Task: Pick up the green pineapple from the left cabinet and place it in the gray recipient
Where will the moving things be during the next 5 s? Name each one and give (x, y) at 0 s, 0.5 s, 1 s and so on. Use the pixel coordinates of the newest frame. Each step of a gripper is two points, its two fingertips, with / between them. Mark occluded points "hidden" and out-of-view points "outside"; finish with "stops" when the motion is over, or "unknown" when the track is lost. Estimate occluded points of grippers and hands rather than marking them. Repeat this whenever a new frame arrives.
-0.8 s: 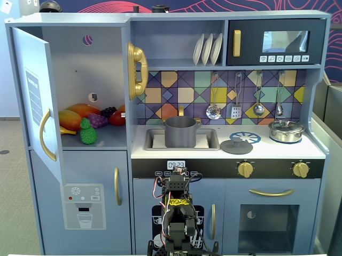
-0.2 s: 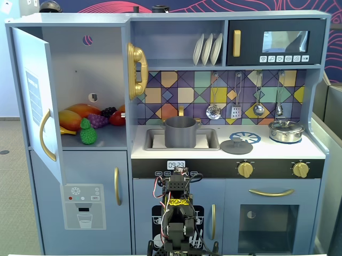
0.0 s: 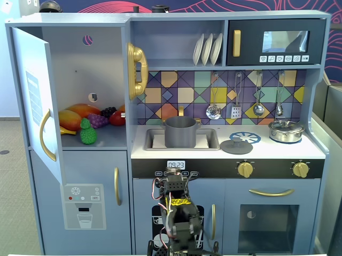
green toy pineapple: (88, 132) (88, 132) (88, 132) (88, 132) (88, 132) (92, 129) (114, 114) (135, 98) (148, 89) hidden hidden
black robot gripper: (170, 184)/(174, 184) (90, 158)/(92, 157) (86, 152)/(96, 147) (81, 146)/(99, 137) (76, 141)/(100, 130) (77, 137)/(99, 128) (99, 121)/(121, 113) (122, 104)/(143, 99) (148, 97)/(167, 94) (175, 103)/(192, 102) (174, 102)/(192, 101)

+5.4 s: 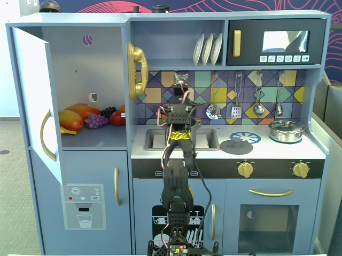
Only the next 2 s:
black robot gripper: (174, 101)/(191, 100) (174, 137)/(179, 137) (176, 181)/(179, 181) (178, 187)/(182, 187) (181, 185)/(184, 185)

